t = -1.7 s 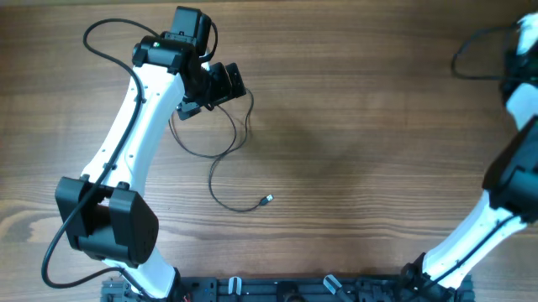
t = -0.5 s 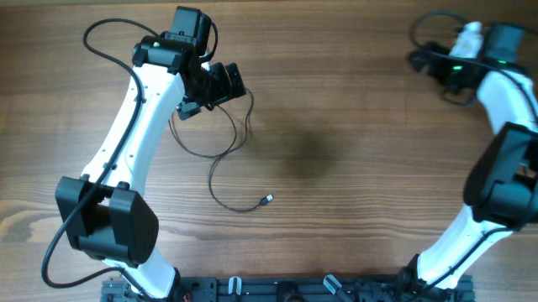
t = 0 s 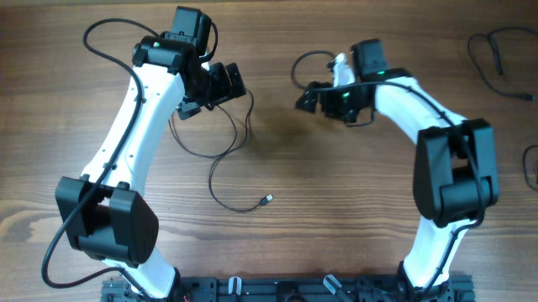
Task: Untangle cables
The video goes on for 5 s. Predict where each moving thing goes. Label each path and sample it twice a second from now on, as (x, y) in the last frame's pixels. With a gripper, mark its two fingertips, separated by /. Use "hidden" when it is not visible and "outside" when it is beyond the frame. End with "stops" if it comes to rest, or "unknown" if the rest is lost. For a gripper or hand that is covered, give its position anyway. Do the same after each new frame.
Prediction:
thin black cable with silver USB plug: (219, 142) (219, 142) (219, 142) (219, 142) (284, 81) (419, 59) (393, 75) (404, 91) stops
robot's left gripper: (203, 107)/(242, 92) (185, 114)/(224, 97) (131, 126)/(165, 99) (123, 128)/(156, 99) stops
robot's right gripper: (295, 108)/(323, 115) (248, 130)/(278, 131) (219, 141)/(252, 136) (240, 130)/(240, 130) (311, 12)/(312, 12) outside (402, 25)/(405, 24) (398, 33)/(440, 30) outside (465, 16)/outside (472, 67)/outside

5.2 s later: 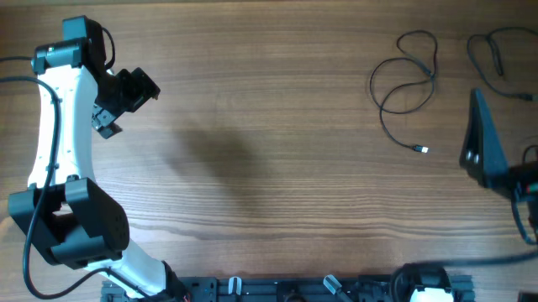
robot's left gripper: (124, 128)/(157, 99) (124, 128)/(157, 99) (124, 128)/(157, 99) (124, 128)/(157, 99) (124, 128)/(157, 99) (124, 128)/(157, 99) (124, 128)/(157, 99) (124, 128)/(157, 99) (124, 128)/(157, 99) (122, 113)/(154, 85) (122, 113)/(154, 85)
robot's right gripper: (478, 86)/outside (471, 185)/outside outside outside (423, 207)/(511, 190) (387, 161)/(440, 143) (391, 152)/(434, 150) (391, 153)/(432, 153) (392, 153)/(433, 153) (392, 153)/(433, 153) (394, 154)/(442, 152)

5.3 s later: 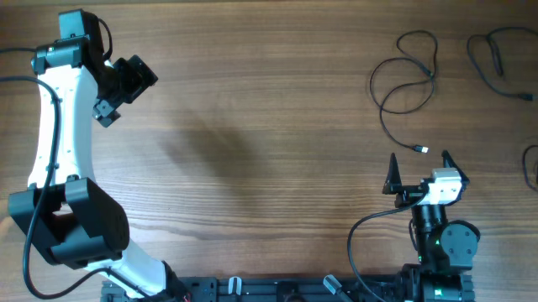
robot's left gripper: (122, 113)/(154, 85) (122, 116)/(154, 87) (123, 116)/(154, 88) (141, 102)/(176, 82) (124, 154)/(177, 156) (123, 237)/(181, 243) (131, 281)/outside (129, 288)/outside (129, 298)/outside (121, 283)/(182, 300) (146, 185)/(195, 197)

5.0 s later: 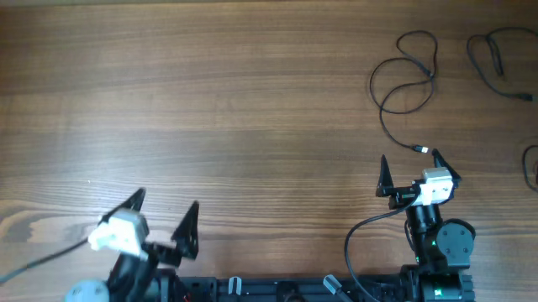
robot's left gripper: (146, 185)/(195, 197) (162, 158)/(203, 166) (158, 159)/(200, 163) (160, 159)/(201, 164) (162, 160)/(204, 168) (161, 160)/(204, 168) (157, 157)/(201, 165) (156, 157)/(201, 165) (151, 159)/(194, 162) stops

